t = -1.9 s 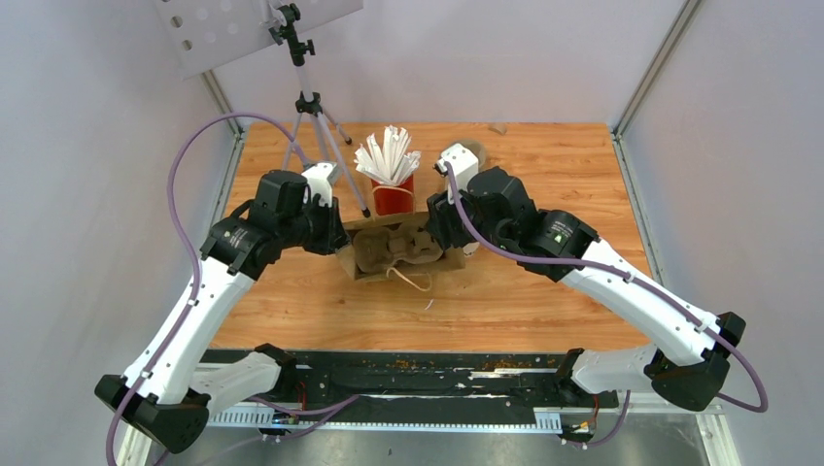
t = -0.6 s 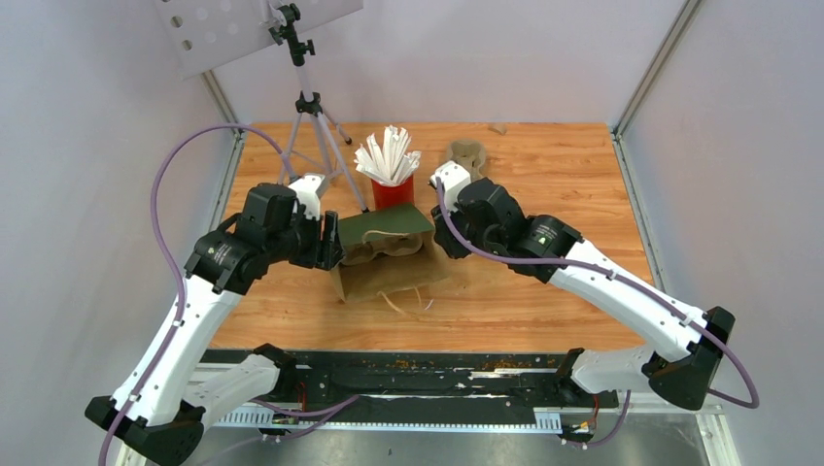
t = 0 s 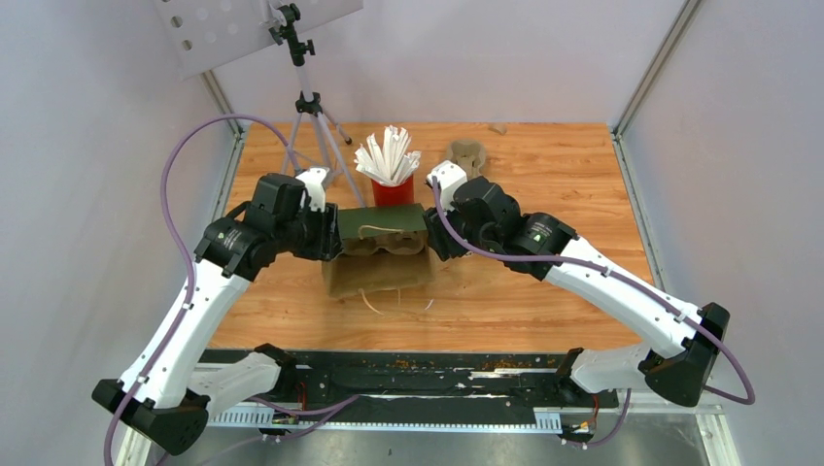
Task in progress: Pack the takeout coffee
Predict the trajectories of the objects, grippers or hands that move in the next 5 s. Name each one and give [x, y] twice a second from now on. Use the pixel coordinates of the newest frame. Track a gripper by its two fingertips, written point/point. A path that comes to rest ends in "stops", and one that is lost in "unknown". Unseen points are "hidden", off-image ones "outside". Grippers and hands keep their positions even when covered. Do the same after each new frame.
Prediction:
brown and green paper bag: [380, 251] [381, 250] [382, 248] [382, 247] [381, 247] [383, 246] [388, 244] [391, 241] [394, 246] [397, 249] [394, 257]
brown pulp cup carrier: [382, 241] [382, 239] [387, 239] [389, 238] [389, 238] [389, 238] [388, 237] [385, 242] [388, 248] [391, 255] [392, 259]
robot's left gripper: [326, 244]/[342, 247] [328, 243]/[343, 245] [315, 240]/[341, 243] [321, 253]/[338, 253] [322, 245]/[333, 245] [330, 244]/[330, 244] [332, 244]/[332, 244] [337, 247]/[337, 247] [345, 259]/[345, 259] [349, 264]/[349, 264] [339, 262]/[339, 262]
robot's right gripper: [429, 241]/[444, 231] [428, 241]/[432, 238] [433, 228]/[434, 228] [432, 229]/[433, 229] [432, 229]/[433, 228] [426, 233]/[441, 227] [447, 219]/[477, 207] [489, 201]/[526, 190] [496, 214]/[528, 201] [490, 208]/[521, 195] [490, 212]/[519, 199]

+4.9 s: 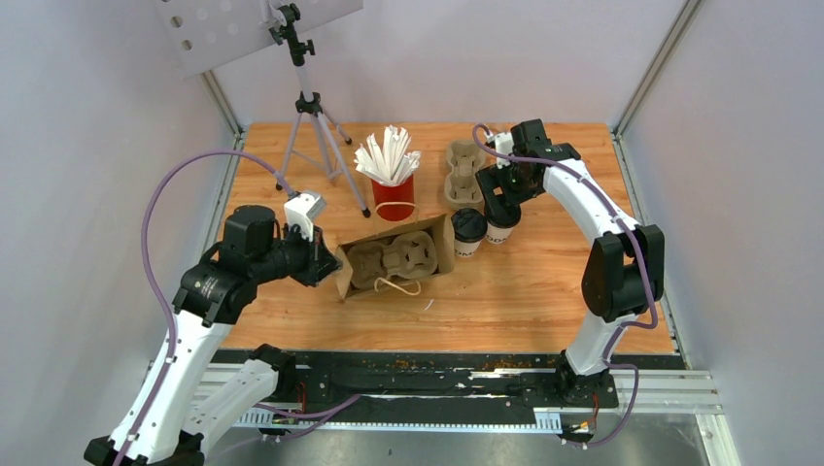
brown and green paper bag: [394, 256] [392, 260] [390, 263] [390, 260] [391, 258] [390, 256] [390, 253] [388, 252] [380, 258] stops
white paper coffee cup: [500, 224] [501, 224] [502, 224] [507, 225] [513, 218] [483, 220] [442, 235] [408, 253] [392, 264] hidden hidden
black cup lid: [502, 211] [503, 211] [503, 211] [508, 213] [516, 207] [495, 211] [459, 229] [433, 243] hidden hidden hidden
robot's left gripper: [341, 263]/[341, 263] [332, 255]/[332, 255] [334, 253]/[334, 253] [333, 250]/[333, 250] [334, 248]/[334, 248] [333, 248]/[333, 248] [333, 247]/[333, 247] [335, 248]/[335, 248] [324, 237]/[337, 239] [308, 254]/[331, 256] [314, 264]/[329, 266]
robot's right gripper: [489, 212]/[519, 199] [490, 213]/[519, 200] [491, 213]/[518, 201] [494, 214]/[521, 202] [504, 207]/[533, 196] [480, 218]/[510, 200] [466, 234]/[492, 207] [420, 261]/[437, 224] [399, 282]/[407, 242] [394, 276]/[403, 237] [392, 274]/[399, 235]

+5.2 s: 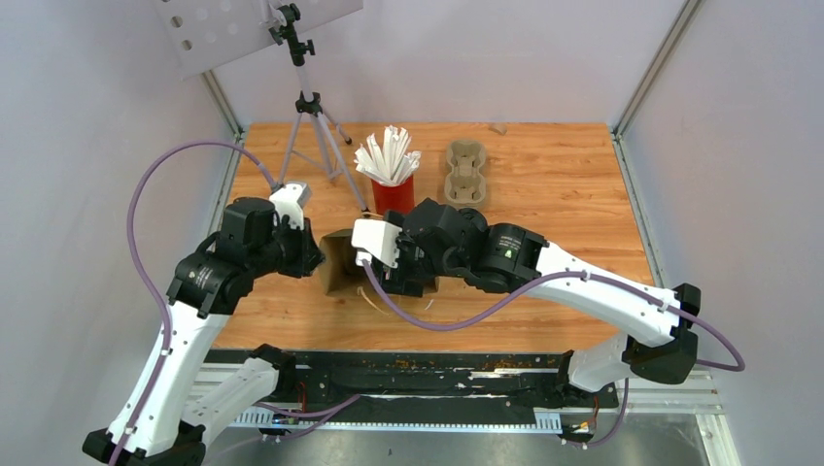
robot's left gripper: [323, 256]/[323, 256] [330, 257]/[330, 257] [327, 261]/[327, 261] [331, 259]/[331, 259] [333, 263]/[333, 263] [335, 265]/[335, 265] [335, 264]/[335, 264] [335, 265]/[335, 265] [334, 265]/[334, 265] [329, 267]/[333, 269] [297, 268]/[321, 273]
robot's right gripper: [391, 277]/[396, 237] [381, 300]/[380, 258] [387, 284]/[384, 245] [399, 283]/[391, 247] [406, 277]/[396, 243] [411, 271]/[402, 239] [406, 267]/[397, 234] [405, 272]/[397, 240] [406, 274]/[400, 242] [407, 274]/[401, 242] [397, 275]/[394, 241]

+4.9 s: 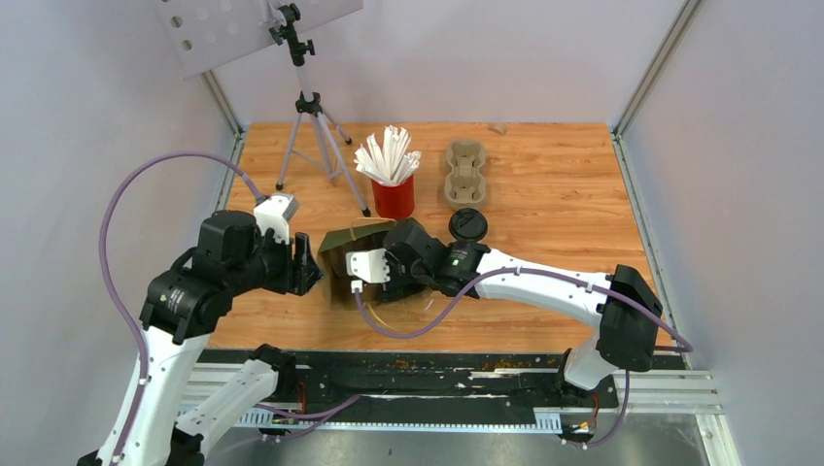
robot's left gripper: [301, 267]/[323, 272] [295, 285]/[319, 287] [318, 271]/[318, 271] [317, 270]/[329, 274] [303, 282]/[324, 287] [310, 285]/[320, 287] [316, 285]/[319, 286] [323, 285]/[323, 285] stops
robot's right gripper: [398, 274]/[396, 241] [392, 275]/[392, 242] [397, 286]/[398, 252] [400, 297]/[401, 261] [396, 295]/[396, 260] [396, 292]/[396, 258] [397, 294]/[396, 260] [397, 288]/[397, 254] [395, 288]/[397, 255] [400, 288]/[405, 252] [409, 292]/[418, 253]

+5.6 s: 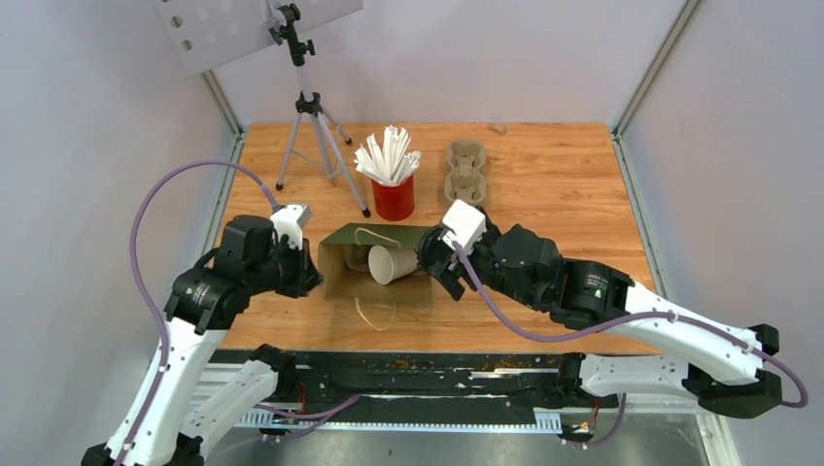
brown and green paper bag: [376, 265] [376, 265] [376, 265] [376, 264] [377, 263] [378, 262] [381, 259] stops
black cup lid: [435, 251] [477, 263] [519, 275] [519, 283] [519, 287] hidden hidden hidden hidden hidden hidden
robot's right gripper: [431, 266]/[455, 233] [491, 223]/[526, 216] [506, 267]/[537, 270] [498, 242]/[533, 243] [421, 252]/[446, 230] [368, 281]/[385, 257] [374, 265]/[392, 245] [374, 260]/[394, 242] [385, 245]/[388, 243] [391, 247]/[392, 246] [381, 240]/[382, 239]

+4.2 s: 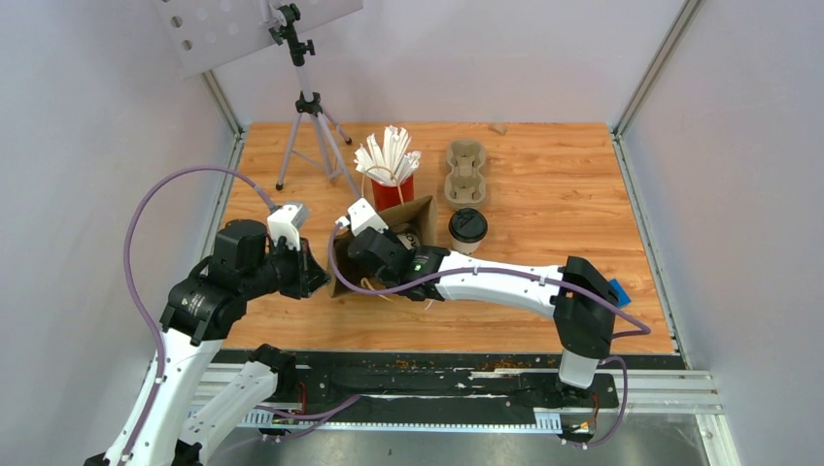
brown and green paper bag: [384, 248] [383, 253] [383, 257] [383, 258] [383, 254] [387, 246] [396, 236] [400, 232] [400, 234] [400, 235] [386, 233]
brown pulp cup carrier: [384, 250] [384, 251] [385, 252] [385, 252] [385, 251] [390, 246] [398, 240] [401, 237] [401, 237] [400, 237] [382, 240]
white paper coffee cup: [393, 248] [387, 254] [382, 259] [379, 261] [376, 259] [379, 248] [386, 232] [393, 223] [402, 220] [410, 218] [420, 216]
robot's left gripper: [330, 276]/[330, 276] [329, 279]/[329, 279] [329, 277]/[329, 277] [329, 276]/[329, 276] [330, 275]/[330, 275] [329, 274]/[329, 274] [317, 263]/[317, 263] [325, 252]/[329, 252] [341, 249]/[360, 251] [341, 237]/[352, 238] [335, 228]/[335, 228]
robot's right gripper: [386, 244]/[387, 243] [389, 245]/[390, 244] [378, 234]/[379, 233] [378, 247]/[391, 235] [381, 252]/[396, 240] [386, 246]/[387, 246] [389, 219]/[390, 218] [411, 212]/[413, 211] [427, 210]/[429, 209] [429, 207]/[431, 207] [437, 206]/[438, 205]

